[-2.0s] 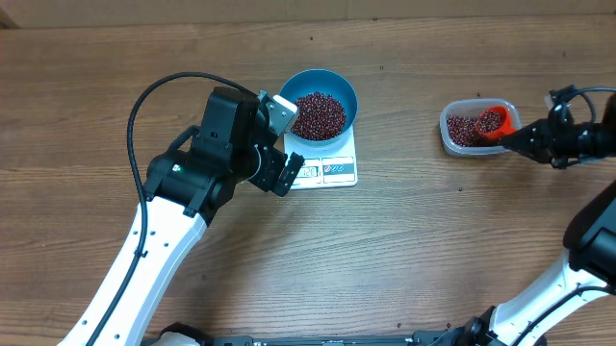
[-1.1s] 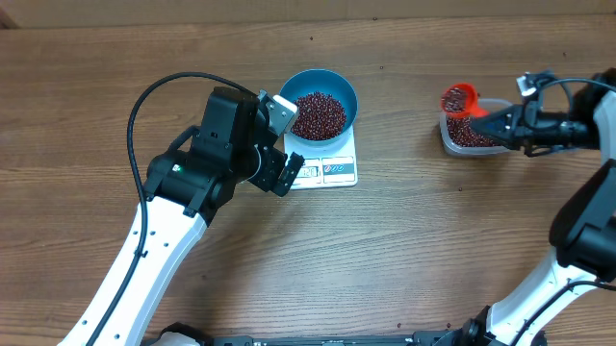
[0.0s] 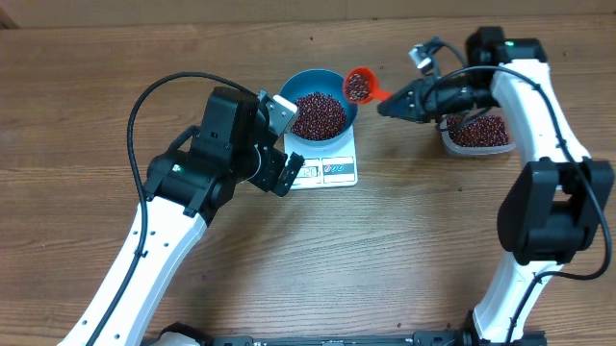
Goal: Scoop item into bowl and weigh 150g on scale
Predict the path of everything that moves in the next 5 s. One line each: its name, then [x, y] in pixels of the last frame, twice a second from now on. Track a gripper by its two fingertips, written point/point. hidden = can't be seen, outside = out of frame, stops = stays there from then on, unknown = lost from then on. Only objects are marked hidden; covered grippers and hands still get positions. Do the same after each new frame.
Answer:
red measuring scoop with blue handle tip: [367, 89] [340, 95] [339, 93] hidden hidden hidden [422, 59] [351, 83] [331, 95] [325, 98] [322, 103]
robot's right gripper: [381, 110]/[381, 110] [350, 122]/[350, 122] [341, 106]/[341, 106] [341, 107]/[341, 107] [363, 97]/[363, 97] [488, 82]/[488, 82] [389, 78]/[389, 78] [335, 103]/[335, 103] [341, 112]/[341, 112] [330, 122]/[330, 122] [334, 118]/[334, 118]

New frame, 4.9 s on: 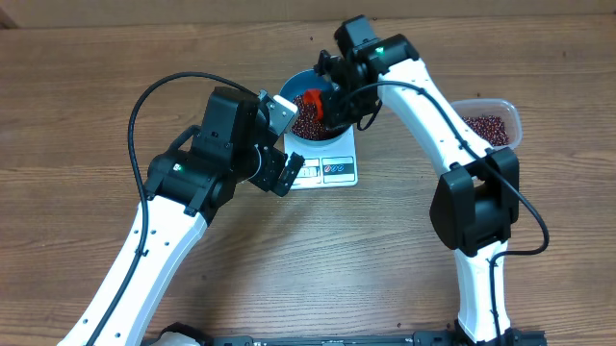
red measuring scoop with blue handle tip: [320, 104] [328, 99] [336, 94] [344, 89] [342, 97] [343, 93] [345, 89] [345, 90] [345, 91] [350, 89] [416, 77]
robot's right gripper: [328, 122]/[328, 122] [348, 110]/[348, 110] [353, 105]/[353, 105] [354, 107]/[354, 107] [349, 114]/[349, 114] [356, 107]/[356, 107] [349, 112]/[349, 112] [347, 112]/[347, 112] [356, 106]/[356, 106] [355, 106]/[355, 106] [430, 94]/[430, 94]

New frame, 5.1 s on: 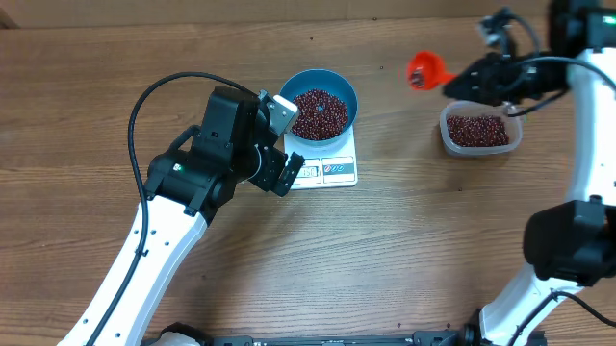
red measuring scoop with blue handle tip: [432, 74] [493, 99] [505, 125] hidden [475, 137] stops
robot's right gripper: [450, 92]/[450, 92] [503, 116]/[503, 116] [498, 134]/[498, 134] [497, 130]/[497, 130] [469, 133]/[492, 145] [464, 140]/[504, 163] [489, 133]/[541, 151] [487, 162]/[541, 177] [473, 164]/[525, 165] [463, 180]/[514, 163] [468, 161]/[530, 150]

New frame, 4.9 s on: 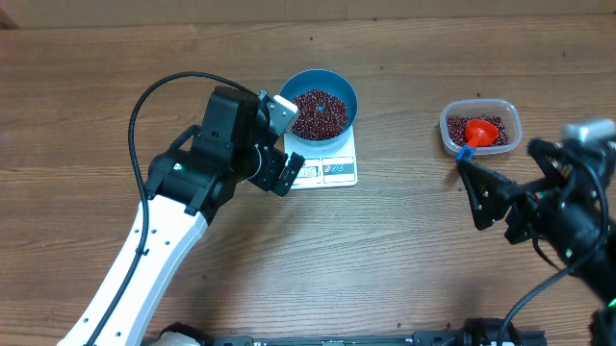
robot's left gripper: [253, 135]/[298, 162] [253, 135]/[298, 162] [253, 135]/[298, 162] [253, 135]/[298, 162] [253, 135]/[298, 162] [253, 135]/[298, 162] [253, 135]/[298, 162] [253, 135]/[297, 162] [212, 125]/[266, 151] [170, 143]/[231, 165] [187, 154]/[245, 174]
robot's right gripper: [464, 161]/[525, 145] [456, 172]/[512, 165] [447, 186]/[500, 178] [437, 194]/[486, 188] stops

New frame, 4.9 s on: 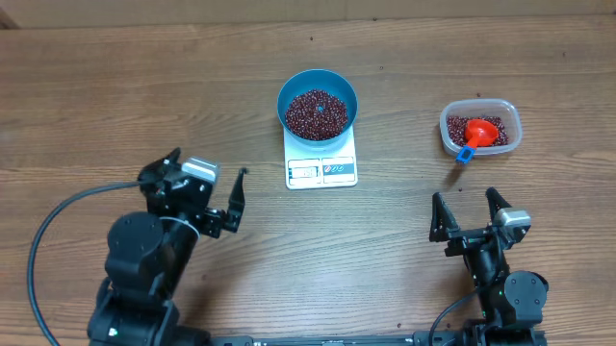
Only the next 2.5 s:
robot's left gripper: [182, 151]/[241, 171] [189, 178]/[244, 195] [195, 196]/[245, 213] stops

